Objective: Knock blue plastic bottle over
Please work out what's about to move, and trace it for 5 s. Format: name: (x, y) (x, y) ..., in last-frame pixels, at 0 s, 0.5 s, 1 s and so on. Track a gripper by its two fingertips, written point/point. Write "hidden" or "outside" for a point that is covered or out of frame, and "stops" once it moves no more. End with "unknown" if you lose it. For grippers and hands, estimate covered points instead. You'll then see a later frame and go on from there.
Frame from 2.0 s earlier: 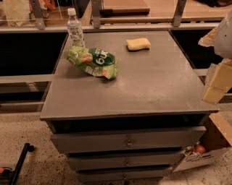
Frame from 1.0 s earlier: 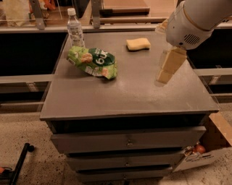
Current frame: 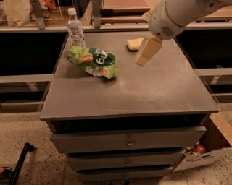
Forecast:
robot gripper: (138, 66)/(136, 61) (120, 51)/(119, 46) (110, 46)/(109, 40) (100, 44)/(101, 38) (86, 42)/(90, 35) (73, 42)/(79, 33) (65, 47)/(72, 37) (64, 48)/(71, 37) (62, 47)/(69, 37) (59, 47)/(67, 36) (55, 46)/(66, 35)

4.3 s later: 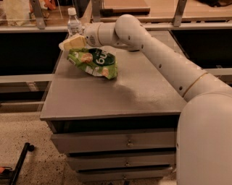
clear plastic water bottle: (76, 32) (75, 32) (74, 32) (74, 32) (74, 32) (76, 32) (79, 22) (84, 10) (93, 2) (101, 7) (110, 13)
robot gripper: (60, 47)/(68, 37) (56, 46)/(66, 35) (56, 44)/(67, 35) (60, 42)/(69, 34) (67, 39)/(72, 33) (69, 38)/(75, 32) (72, 27)/(77, 21) (75, 12)/(81, 7) (84, 0)/(91, 0) (91, 4)/(97, 1) (99, 11)/(105, 7)

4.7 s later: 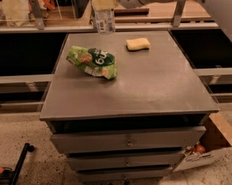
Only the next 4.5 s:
clear plastic water bottle: (104, 8) (113, 16) (122, 23) (131, 33) (140, 48) (144, 60) (145, 67) (145, 74) (146, 76) (144, 78)
robot gripper: (93, 5)/(99, 1) (102, 14)/(109, 10) (110, 23)/(119, 19) (121, 35)/(130, 31) (129, 50)/(140, 47) (134, 62)/(146, 58) (134, 69)/(146, 66) (135, 76)/(147, 72) (136, 78)/(148, 74) (134, 80)/(147, 76)

